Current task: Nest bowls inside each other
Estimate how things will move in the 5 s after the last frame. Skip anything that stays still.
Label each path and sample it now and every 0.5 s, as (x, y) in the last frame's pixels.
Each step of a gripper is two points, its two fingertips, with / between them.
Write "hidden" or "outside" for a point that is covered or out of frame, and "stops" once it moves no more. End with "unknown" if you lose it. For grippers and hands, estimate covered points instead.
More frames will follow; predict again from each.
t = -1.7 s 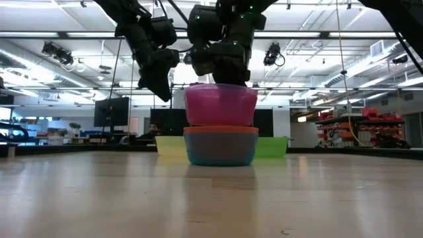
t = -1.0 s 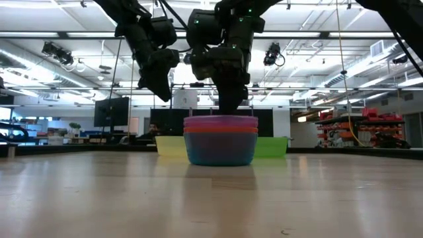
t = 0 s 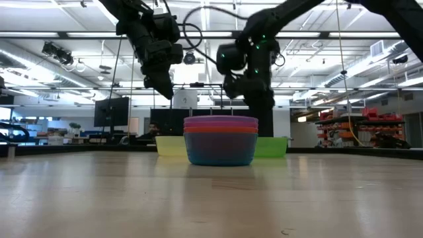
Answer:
robot's right gripper: (257, 129)/(259, 130) (259, 135)/(261, 136) (255, 134)/(257, 135) (260, 144)/(262, 145) (257, 142)/(260, 143) (259, 136)/(261, 137) (257, 127)/(259, 129) (265, 136)/(267, 137) (265, 136)/(266, 136) (263, 130)/(264, 132) (263, 137)/(265, 137)

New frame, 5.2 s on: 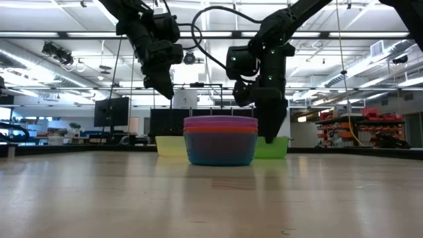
pink bowl: (221, 139) (221, 139) (221, 139) (221, 139) (222, 137) (226, 132) (231, 133) (237, 139) stops
purple bowl: (221, 133) (221, 133) (221, 133) (221, 133) (223, 131) (227, 126) (232, 128) (237, 134) stops
green bowl: (266, 147) (273, 147) (267, 136) (248, 108) (236, 94) (234, 103) (234, 113) (237, 123) (236, 124) (236, 125) (236, 128)
blue bowl: (221, 149) (221, 149) (221, 149) (221, 149) (222, 147) (225, 142) (231, 143) (237, 149) stops
orange bowl: (221, 143) (221, 143) (221, 143) (221, 143) (222, 142) (226, 137) (231, 138) (237, 143) stops
robot's left gripper: (171, 98)/(172, 95) (172, 98)/(173, 95) (174, 98)/(175, 95) (170, 106)/(172, 103) (168, 109)/(170, 107) stops
robot's right gripper: (269, 142)/(270, 142) (267, 144)/(268, 144) (265, 133)/(265, 133) (242, 91)/(242, 91) (240, 68)/(240, 68) (238, 87)/(238, 87) (237, 91)/(237, 91) (242, 117)/(242, 117) (240, 118)/(240, 118) (240, 118)/(239, 119) (237, 112)/(236, 112)

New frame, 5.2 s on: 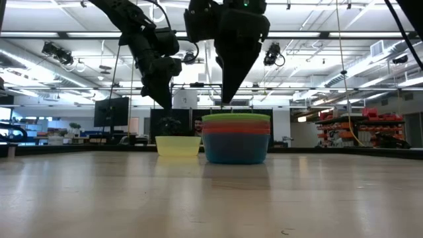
yellow bowl: (178, 146) (178, 146) (178, 146) (183, 146) (184, 146) (183, 145) (177, 145) (172, 143) (178, 123) (193, 98) (208, 87)
robot's left gripper: (169, 109)/(170, 107) (168, 109)/(170, 106) (166, 132)/(167, 129) (167, 140)/(168, 139) (175, 134)/(176, 134) (174, 134)/(175, 135) (172, 148)/(173, 149) (172, 148)/(172, 148) (175, 126)/(175, 126) (196, 86)/(196, 86) (207, 64)/(207, 64)
robot's right gripper: (229, 100)/(228, 100) (243, 99)/(242, 98) (241, 63)/(243, 64) (271, 70)/(273, 71) (272, 73)/(273, 75) (270, 73)/(271, 74) (269, 73)/(271, 74) (268, 72)/(270, 74) (268, 75)/(270, 76) (288, 107)/(289, 107) (294, 116)/(295, 116)

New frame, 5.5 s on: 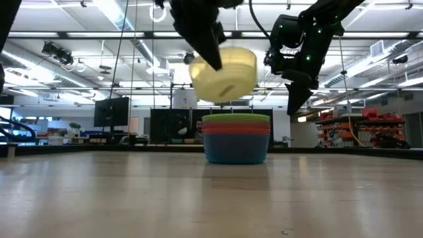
yellow bowl: (223, 75) (231, 101) (232, 114) (231, 125) stops
robot's left gripper: (218, 69)/(218, 69) (227, 106)/(227, 106) (226, 113)/(226, 113) (230, 111)/(228, 111) (244, 52)/(244, 51) (244, 20)/(244, 18) outside outside outside outside outside
robot's right gripper: (289, 114)/(291, 114) (287, 113)/(288, 113) (286, 113)/(288, 113) (286, 113)/(288, 113) (285, 112)/(287, 112) (280, 84)/(280, 85) (300, 6)/(299, 12) outside outside outside outside

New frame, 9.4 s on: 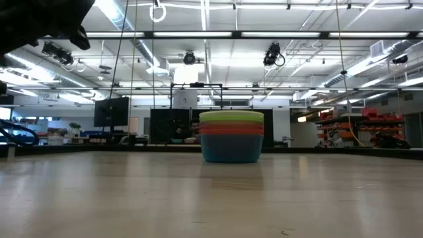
robot's left gripper: outside (99, 8)/(93, 2) (103, 41)/(98, 36) (105, 57)/(101, 53) (110, 62)/(106, 59) (116, 69)/(114, 67) (118, 78)/(116, 75) (120, 79)/(119, 77) (121, 69)/(121, 67) (120, 58)/(119, 56) (118, 66)/(117, 63)
robot's right gripper: outside outside outside outside (396, 13)/(383, 22) (326, 62)/(324, 65) (323, 67)/(320, 70) (318, 71)/(317, 74) (317, 65)/(317, 68) stops

